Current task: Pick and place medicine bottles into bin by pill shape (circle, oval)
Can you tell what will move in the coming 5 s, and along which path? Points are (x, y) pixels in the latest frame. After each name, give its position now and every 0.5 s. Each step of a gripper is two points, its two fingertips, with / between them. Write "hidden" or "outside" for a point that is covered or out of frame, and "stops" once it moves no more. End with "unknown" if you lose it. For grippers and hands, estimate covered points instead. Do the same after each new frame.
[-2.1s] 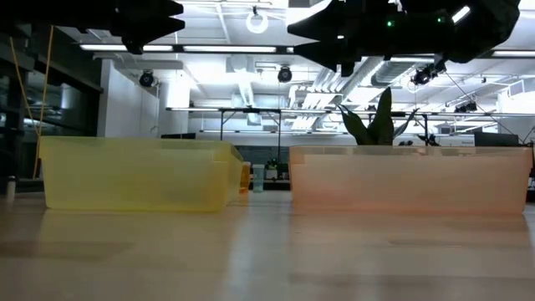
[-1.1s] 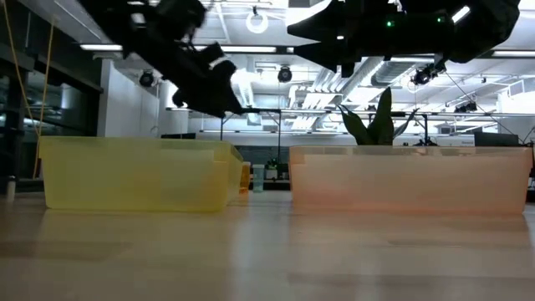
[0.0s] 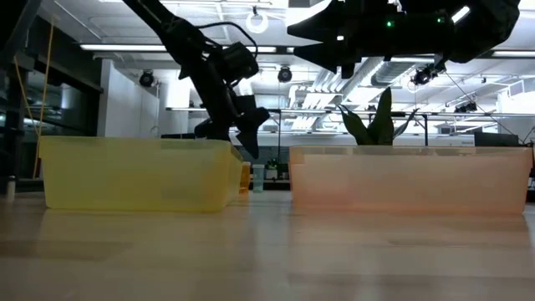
amber pill bottle with white cap: (242, 177) (242, 177) (241, 172) (228, 144) (205, 97) (200, 76) (196, 63) (150, 128) hidden hidden hidden
robot's left gripper: (227, 148)/(247, 148) (226, 157)/(246, 158) (229, 157)/(242, 158) (214, 127)/(225, 127) (192, 85)/(202, 81) (191, 71)/(198, 60) (198, 58)/(201, 43) (162, 118)/(166, 114) (161, 155)/(168, 157) (165, 150)/(173, 154) (196, 59)/(202, 49)

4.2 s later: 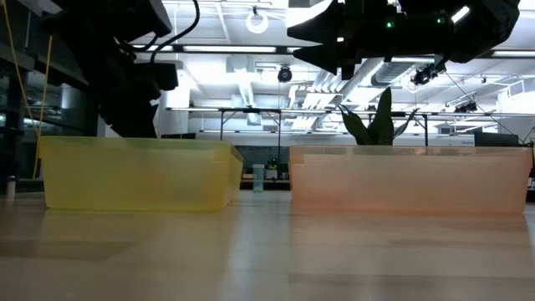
robot's left gripper: (161, 156)/(168, 158) (172, 132)/(180, 135) (200, 34)/(202, 18) (195, 44)/(194, 28) stops
robot's right gripper: (287, 33)/(293, 53) (287, 33)/(293, 54) (287, 35)/(293, 55) (287, 36)/(293, 56) (287, 42)/(293, 60) (321, 18)/(318, 44) (402, 3)/(392, 45) outside outside outside outside

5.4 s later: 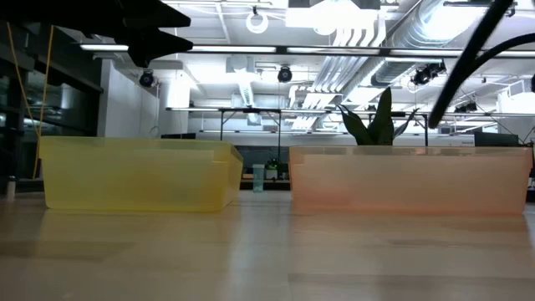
amber pill bottle with white cap: hidden hidden (240, 71) (194, 138) hidden hidden hidden hidden hidden hidden hidden
robot's left gripper: (194, 45)/(195, 29) (194, 45)/(195, 29) (194, 45)/(195, 30) (194, 45)/(195, 30) (194, 45)/(195, 30) (193, 50)/(195, 34) (194, 44)/(196, 26) (194, 41)/(196, 24) (194, 42)/(196, 23) (164, 33)/outside (55, 80)/outside
robot's right gripper: outside outside/(510, 105) (234, 51)/(241, 66) (202, 130)/(210, 135) (199, 130)/(210, 135) (273, 149)/(274, 145) outside/(296, 23) (286, 21)/(293, 38) (286, 21)/(293, 38) (287, 28)/(293, 44) (287, 34)/(294, 50)

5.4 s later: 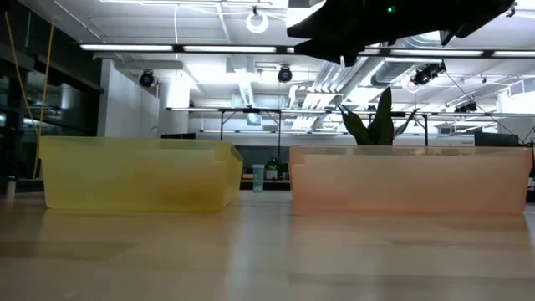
amber pill bottle with white cap: hidden hidden hidden hidden (125, 41) (135, 152) hidden hidden hidden hidden hidden
robot's left gripper: outside outside outside outside (152, 37)/(139, 35) (155, 138)/(147, 140) (149, 150)/(139, 155) (174, 97)/(165, 96) (186, 18)/(186, 2) (182, 34)/(183, 18) (185, 20)/(186, 1)

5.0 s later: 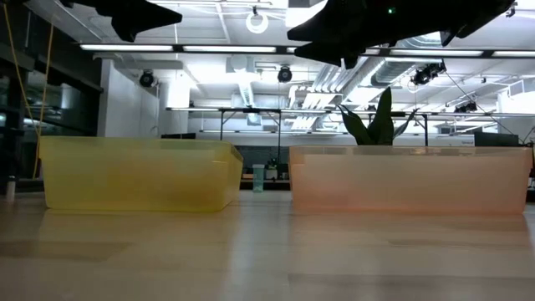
robot's left gripper: (185, 20)/(186, 1) (185, 19)/outside (158, 3)/outside (10, 16)/outside outside outside outside outside outside outside outside

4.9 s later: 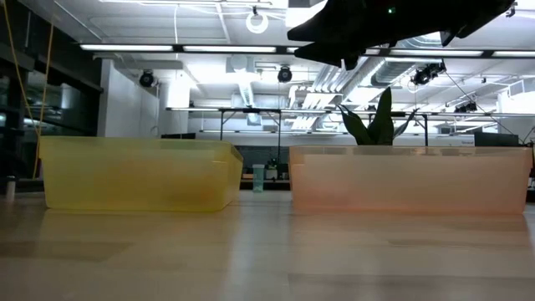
slim amber pill bottle: hidden hidden hidden (151, 24) (274, 86) (322, 134) hidden hidden hidden hidden hidden
robot's left gripper: outside outside outside (168, 21)/(158, 22) (264, 78)/(265, 77) (309, 126)/(313, 126) (307, 128)/(313, 129) (246, 89)/(253, 89) (180, 45)/(184, 35) stops
robot's right gripper: (288, 37)/(294, 54) (288, 37)/(294, 54) (288, 37)/(294, 54) (287, 37)/(294, 53) (287, 30)/(293, 47) (287, 31)/(294, 48) (287, 32)/(294, 48) (287, 35)/(294, 51) (287, 30)/(294, 48) (276, 82)/(293, 94) (249, 140)/(269, 143)

